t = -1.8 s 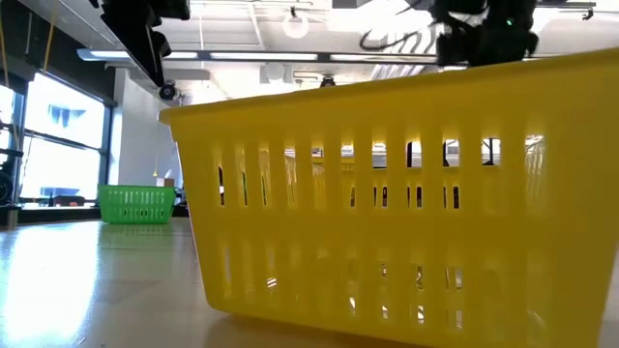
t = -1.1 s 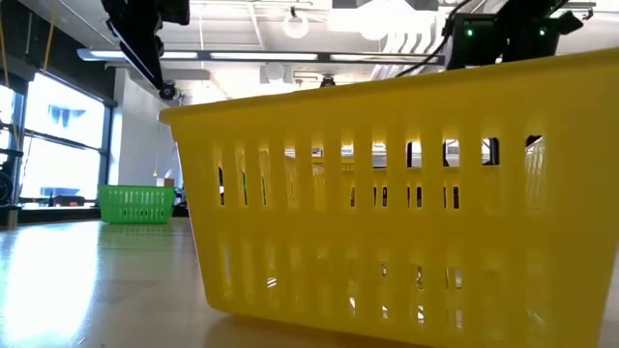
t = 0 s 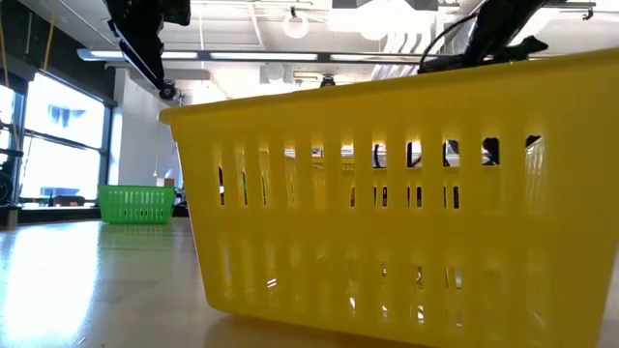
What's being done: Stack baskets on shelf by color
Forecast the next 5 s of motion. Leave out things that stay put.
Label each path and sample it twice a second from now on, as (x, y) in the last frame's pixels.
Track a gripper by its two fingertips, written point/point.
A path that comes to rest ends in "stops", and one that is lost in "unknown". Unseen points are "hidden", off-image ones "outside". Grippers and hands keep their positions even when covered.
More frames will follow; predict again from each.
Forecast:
black plastic basket: hidden hidden hidden (419, 86) (408, 122) (399, 152) (399, 159) (399, 159) (399, 162) (400, 170) (400, 174)
robot's right gripper: (513, 207)/(512, 207) (515, 164)/(515, 164) (475, 99)/(475, 99) (417, 82)/(417, 82) (403, 121)/(403, 121) (405, 145)/(405, 145) (403, 155)/(403, 154) (404, 155)/(404, 152) (398, 141)/(398, 138) (396, 159)/(397, 157) (396, 151)/(398, 149)

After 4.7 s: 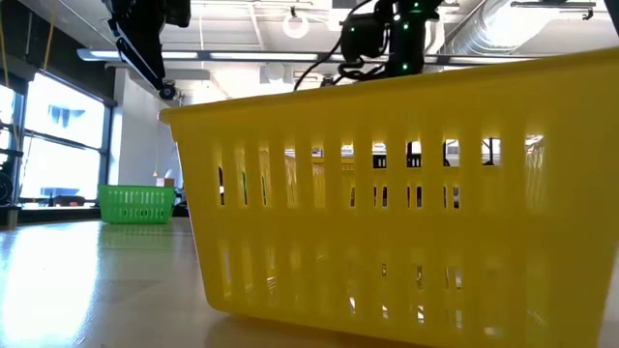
robot's left gripper: (161, 89)/(162, 79) (161, 89)/(162, 79) (161, 89)/(162, 79) (161, 89)/(162, 79) (161, 89)/(162, 79) (162, 88)/(162, 79) (154, 90)/(155, 81) (140, 96)/(141, 87) (134, 147)/(127, 147) (136, 164)/(128, 168) (126, 188)/(115, 197)
robot's right gripper: (399, 155)/(400, 152) (391, 154)/(393, 153) (392, 164)/(394, 164) (401, 171)/(402, 170) (391, 145)/(394, 146) (403, 163)/(406, 164) (391, 146)/(393, 147) (387, 120)/(390, 121) (382, 100)/(385, 101) stops

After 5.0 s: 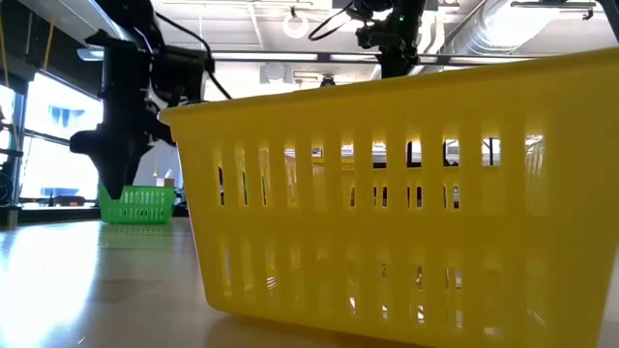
green plastic basket: (137, 204) (137, 204) (140, 187) (156, 125) (188, 97) (223, 106) (257, 115) hidden hidden hidden hidden
robot's left gripper: (126, 188)/(115, 197) (121, 195)/(119, 197) (120, 188)/(119, 188) (133, 122)/(133, 122) (198, 49)/(198, 49) (248, 70)/(248, 70) (252, 116)/(252, 116) (247, 137)/(247, 137) (234, 141)/(234, 141) (229, 142)/(229, 142) (228, 143)/(228, 143)

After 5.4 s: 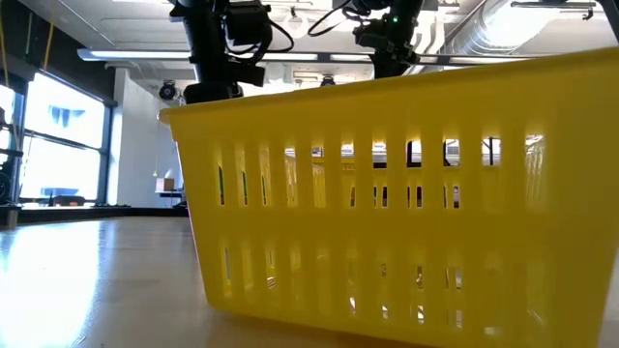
yellow plastic basket: (406, 201) (406, 201) (406, 201) (406, 201) (406, 201) (406, 201) (406, 201) (406, 201) (416, 205) (403, 160) (362, 106)
robot's left gripper: (229, 143)/(228, 144) (230, 131)/(228, 133) (220, 89)/(220, 85) (180, 64)/(175, 54) (160, 40)/(148, 24) (158, 39)/(147, 23) (157, 40)/(147, 24) (156, 41)/(145, 25) (150, 44)/(139, 29) stops
robot's right gripper: (377, 99)/(381, 100) (376, 99)/(380, 100) (362, 79)/(366, 83) (360, 27)/(365, 37) outside outside outside (322, 58)/(351, 133) (403, 280)/(417, 286) (437, 249)/(438, 251) (358, 92)/(358, 92)

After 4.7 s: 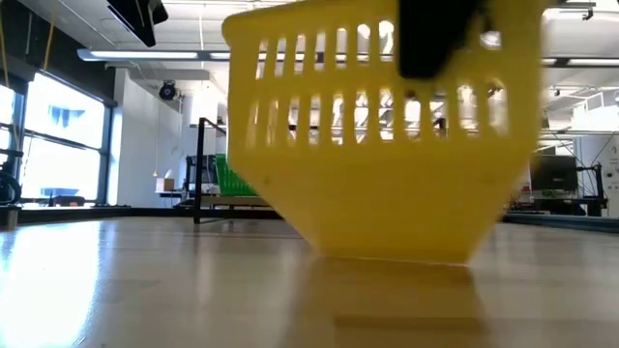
yellow plastic basket: (385, 118) (343, 95) (342, 88) (346, 94) (336, 110) (330, 134) (329, 149) (329, 158) (329, 174) stops
robot's left gripper: (152, 45)/(141, 30) (152, 45)/(141, 30) (152, 45)/(141, 30) (160, 51)/(151, 40) (171, 64)/(167, 56) (174, 70)/(173, 63) (174, 71)/(175, 64) (174, 71)/(175, 64) (169, 71)/(171, 62) (150, 71)/(154, 61) (107, 43)/(114, 27)
robot's right gripper: (398, 131)/(398, 132) (345, 90)/(345, 90) (354, 95)/(354, 95) (363, 103)/(363, 103) (346, 114)/(346, 114) (338, 141)/(338, 141) (339, 157)/(339, 157) (338, 157)/(338, 157) (339, 144)/(338, 143) (339, 140)/(341, 140) (330, 123)/(333, 125)

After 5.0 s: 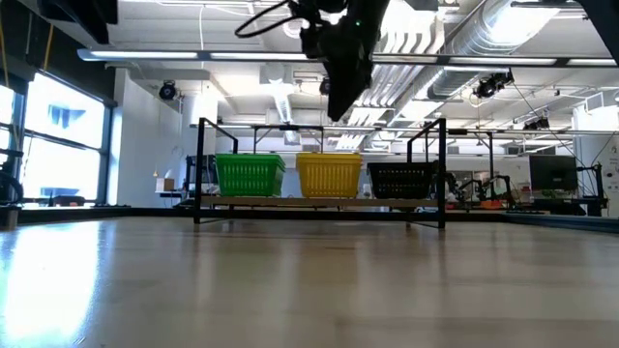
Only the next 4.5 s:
black plastic basket: hidden hidden hidden hidden hidden hidden hidden (49, 171) (137, 130) (240, 97)
robot's left gripper: (107, 43)/(114, 27) outside outside outside outside outside outside outside (125, 147)/(125, 147) (227, 114)/(227, 114)
robot's right gripper: (330, 123)/(333, 125) (325, 97)/(329, 103) (337, 73)/(338, 83) (362, 83)/(360, 91) (370, 85)/(368, 93) (379, 87)/(375, 94) (392, 71)/(382, 81) (374, 3)/(355, 22) outside outside

